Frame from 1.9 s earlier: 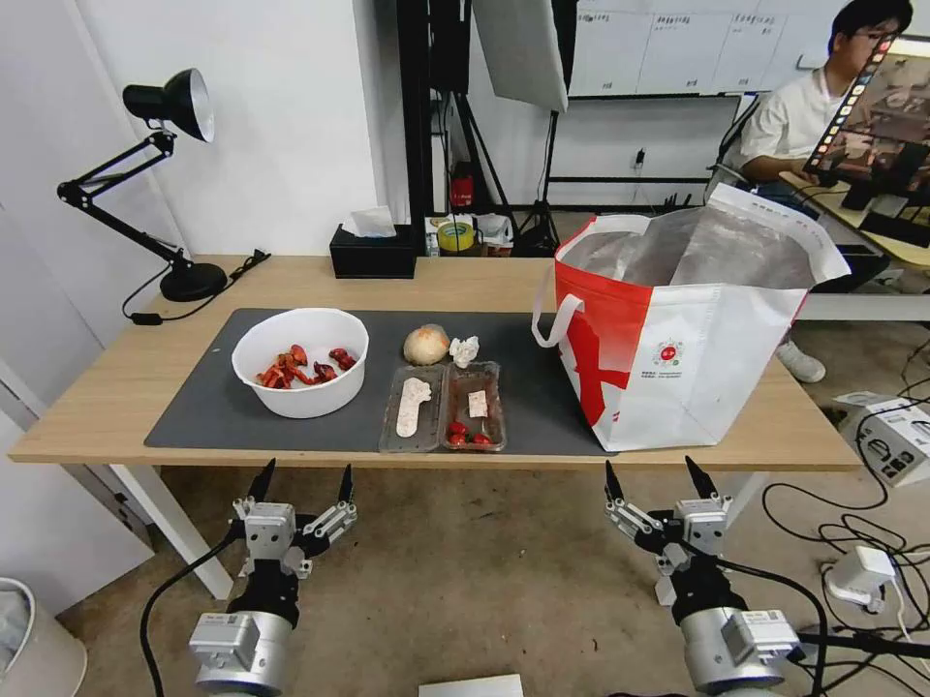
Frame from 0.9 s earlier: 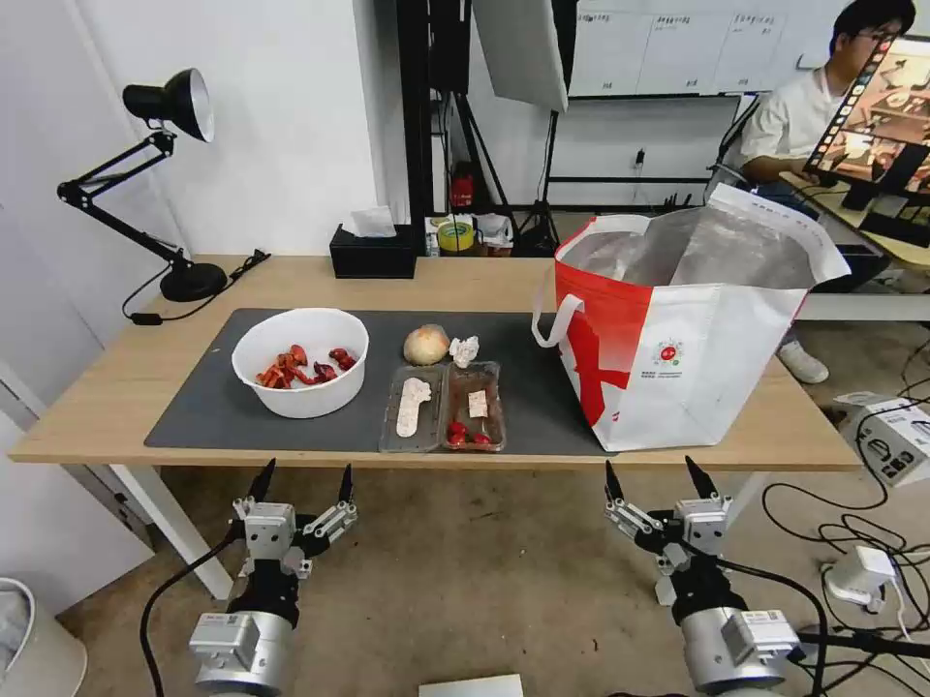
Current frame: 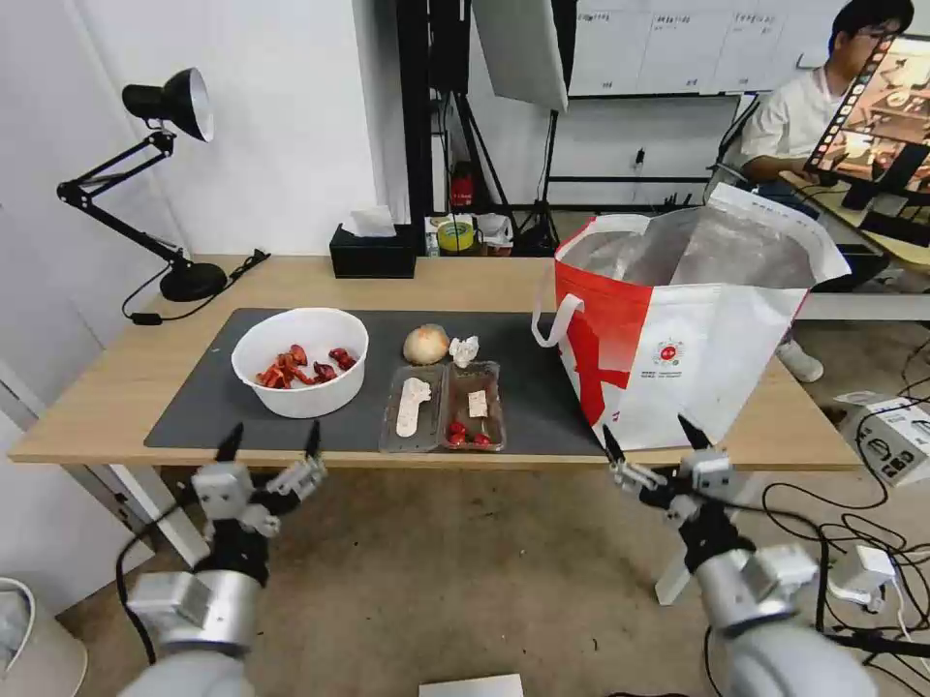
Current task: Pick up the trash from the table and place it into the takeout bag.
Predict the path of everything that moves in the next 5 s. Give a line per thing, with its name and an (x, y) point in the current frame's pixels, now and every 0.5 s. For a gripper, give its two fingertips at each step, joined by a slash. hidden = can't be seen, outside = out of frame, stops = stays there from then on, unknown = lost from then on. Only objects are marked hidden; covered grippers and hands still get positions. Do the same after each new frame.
robot's left gripper: (237, 428)/(316, 421) (239, 423)/(316, 415) (263, 434)/(334, 424) (309, 442)/(365, 421) (354, 464)/(395, 423) (382, 469)/(415, 422) (400, 465)/(433, 420) (413, 464)/(446, 419) (425, 460)/(457, 416) stops
robot's right gripper: (680, 418)/(606, 428) (669, 385)/(599, 401) (661, 393)/(592, 408) (660, 395)/(592, 410) (663, 395)/(595, 410) (663, 399)/(595, 413) (667, 402)/(598, 417) (667, 405)/(599, 419) (667, 406)/(599, 419) stops

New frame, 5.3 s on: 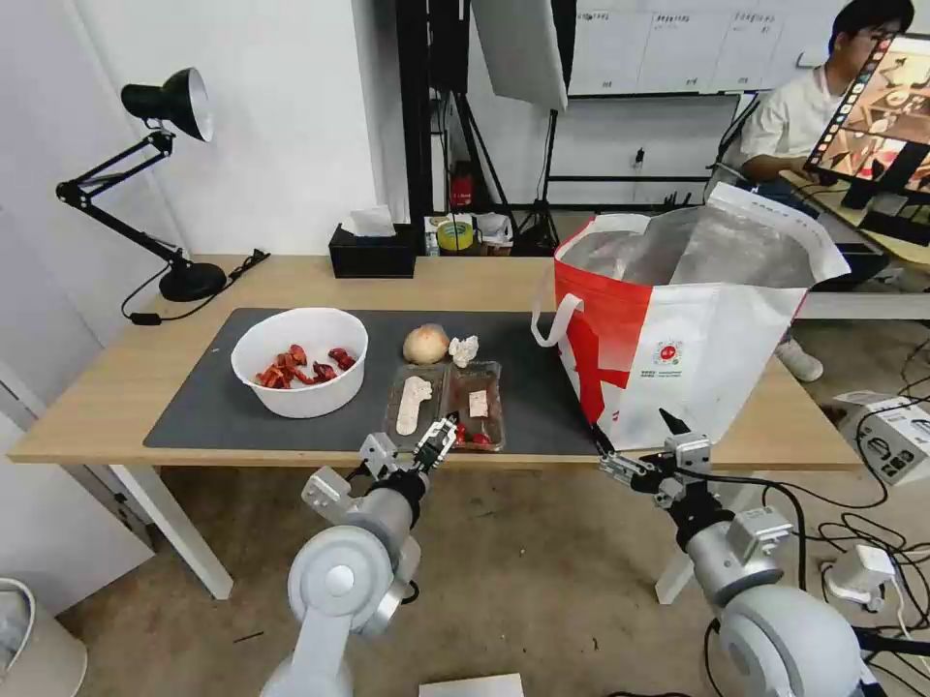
clear plastic clamshell food box: (445, 408) (445, 408) (445, 407) (445, 399) (450, 398) (461, 398) (471, 401) stops
robot's left gripper: (428, 458)/(458, 413) (426, 458)/(456, 412) (425, 453)/(452, 407) (418, 439)/(442, 391) (414, 421)/(436, 373) (421, 412)/(442, 365) (442, 403)/(466, 357) (464, 400)/(494, 358) (440, 376)/(485, 377) (461, 380)/(476, 385) (478, 386)/(478, 386)

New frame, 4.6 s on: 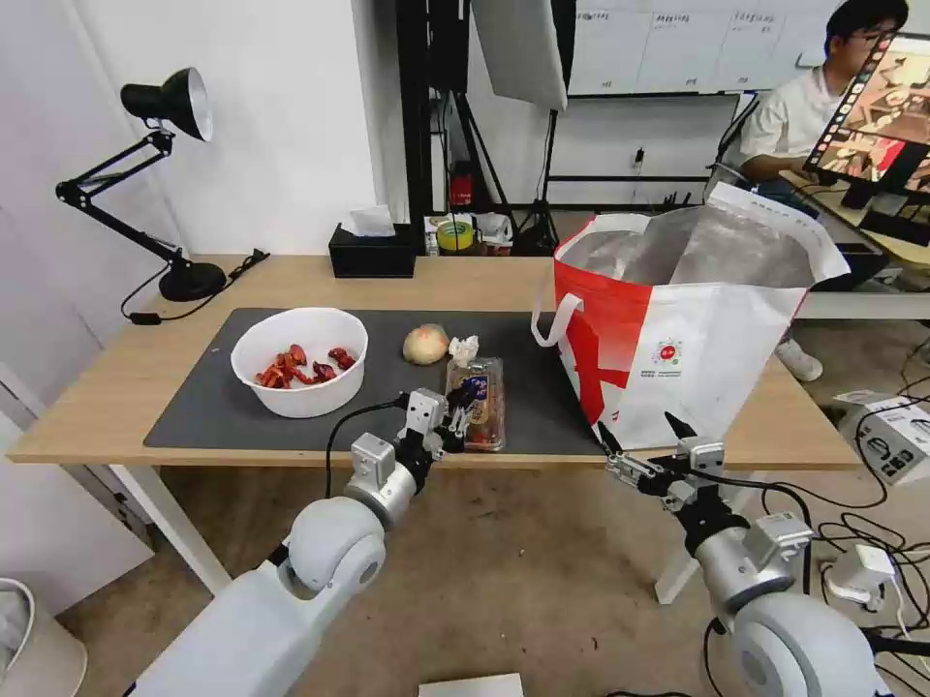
robot's left gripper: (470, 386)/(477, 388) (480, 389)/(480, 389) (488, 407)/(488, 407) (486, 409)/(486, 409) (478, 409)/(478, 409) stops
robot's right gripper: (667, 418)/(601, 427) (657, 419)/(594, 426) (634, 422)/(580, 418) (604, 403)/(565, 384) (574, 396)/(542, 367) (543, 397)/(508, 368) (517, 397)/(479, 370) (507, 398)/(468, 372) (500, 394)/(461, 367) (496, 402)/(455, 376) (489, 400)/(449, 374)

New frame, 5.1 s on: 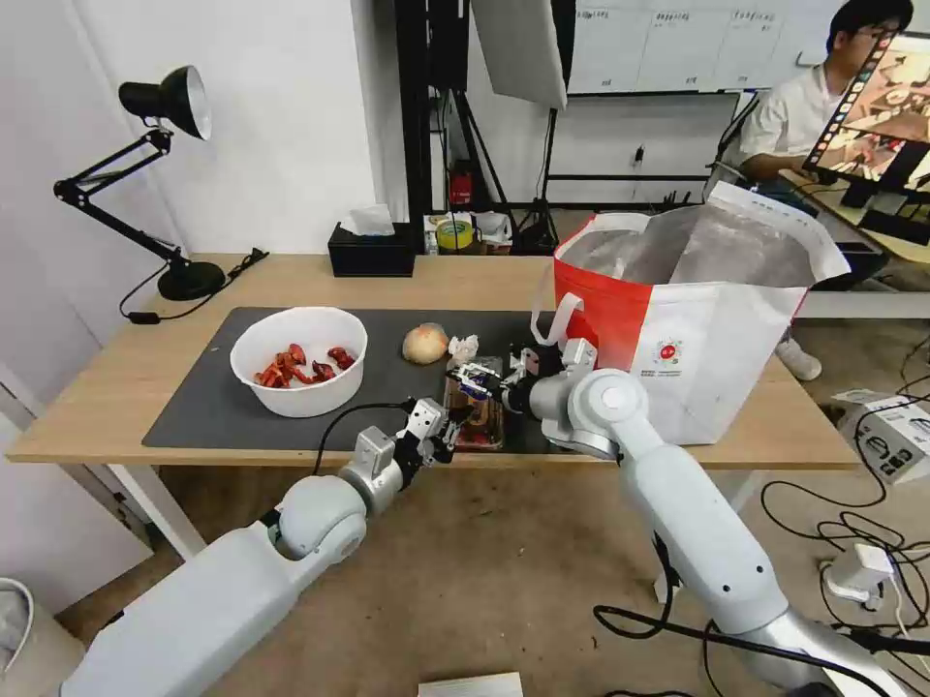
clear plastic clamshell food box: (472, 404) (465, 404) (458, 405) (461, 404) (463, 385) (466, 365) (497, 288) (577, 224) (657, 203) (657, 229) (646, 256)
robot's left gripper: (471, 408)/(471, 408) (472, 407)/(472, 407) (472, 407)/(472, 407) (455, 412)/(455, 412) (415, 411)/(415, 412) (384, 410)/(411, 423) (330, 416)/(390, 437) (318, 415)/(380, 435) (324, 408)/(386, 428) (330, 415)/(392, 435) (337, 421)/(398, 440)
robot's right gripper: (488, 400)/(448, 374) (475, 400)/(446, 383) (467, 397)/(462, 394) (468, 391)/(468, 390) (465, 380)/(464, 380) (470, 352)/(470, 352) (495, 272)/(495, 272) (605, 172)/(605, 172) (677, 184)/(677, 184) (674, 214)/(674, 214) (660, 240)/(660, 240)

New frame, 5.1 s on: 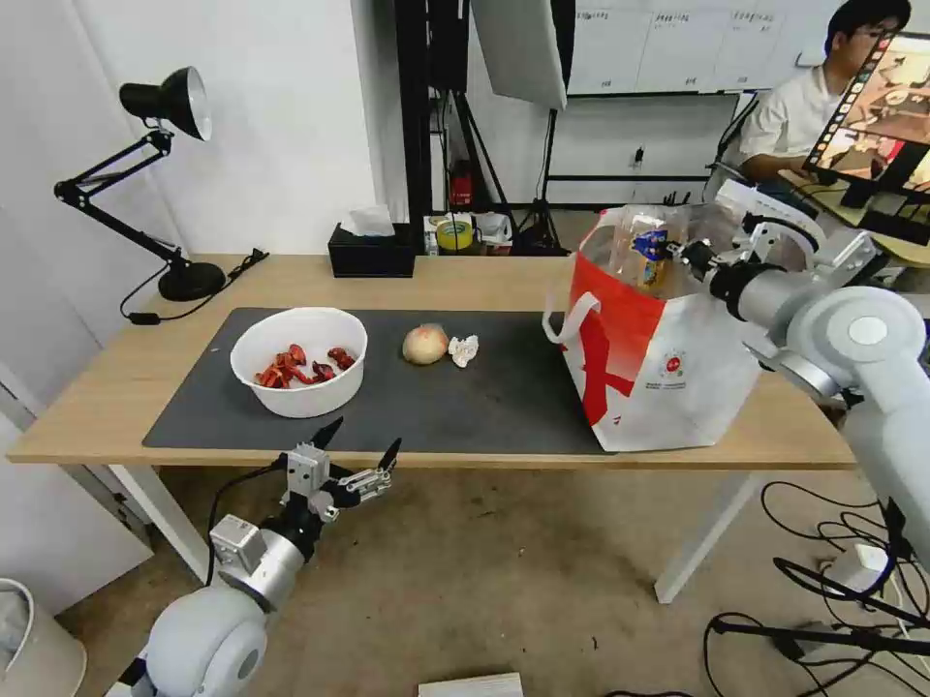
robot's left gripper: (339, 422)/(400, 441) (340, 425)/(401, 445) (335, 417)/(397, 437) (319, 404)/(381, 423) (304, 399)/(367, 418) (293, 407)/(357, 424) (283, 434)/(346, 448) (270, 455)/(332, 469) (263, 468)/(325, 480) stops
robot's right gripper: (661, 245)/(660, 245) (655, 258)/(647, 248) (661, 260)/(632, 230) (657, 195)/(606, 185) (624, 256)/(567, 279) (608, 346)/(551, 370) (610, 431)/(552, 449) (608, 459)/(553, 473) (604, 455)/(551, 469) (592, 451)/(540, 466) (566, 410)/(515, 424)

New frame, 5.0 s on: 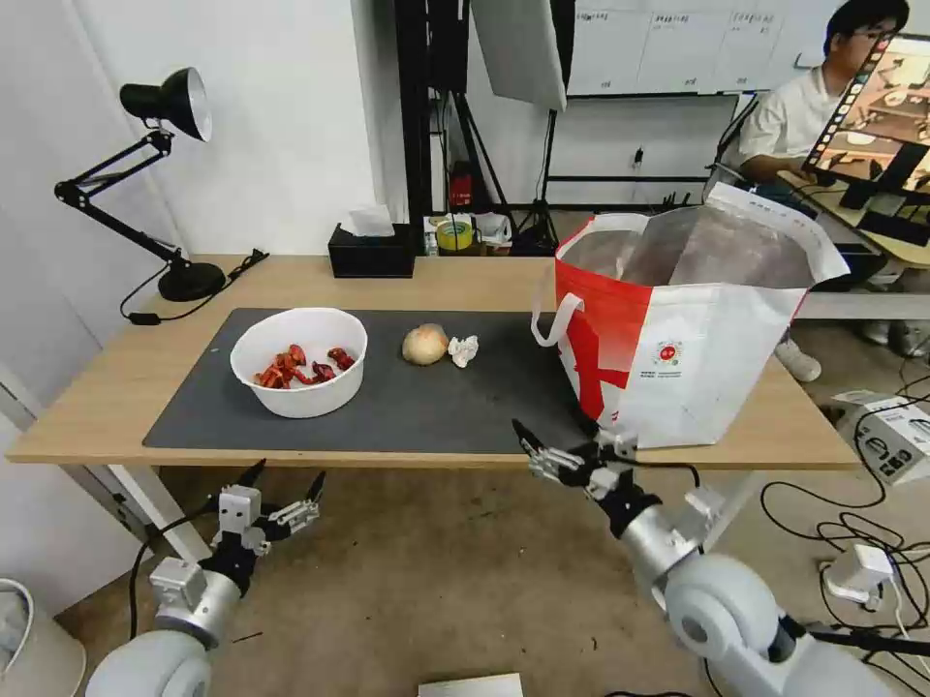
crumpled white tissue: (464, 351) (464, 351) (464, 351) (464, 351) (464, 351) (464, 351) (464, 351) (465, 350) (466, 349) (466, 343) (464, 328)
robot's left gripper: (262, 463)/(324, 474) (263, 454)/(326, 465) (268, 446)/(331, 458) (270, 449)/(332, 459) (273, 450)/(335, 461) stops
robot's right gripper: (566, 410)/(515, 424) (520, 363)/(470, 378) (498, 340)/(445, 350) (493, 336)/(441, 343) (492, 340)/(442, 348) (495, 340)/(446, 348) (497, 342)/(447, 350) (493, 342)/(449, 349) (481, 349)/(466, 351) (469, 348)/(469, 348) (462, 334)/(462, 334)

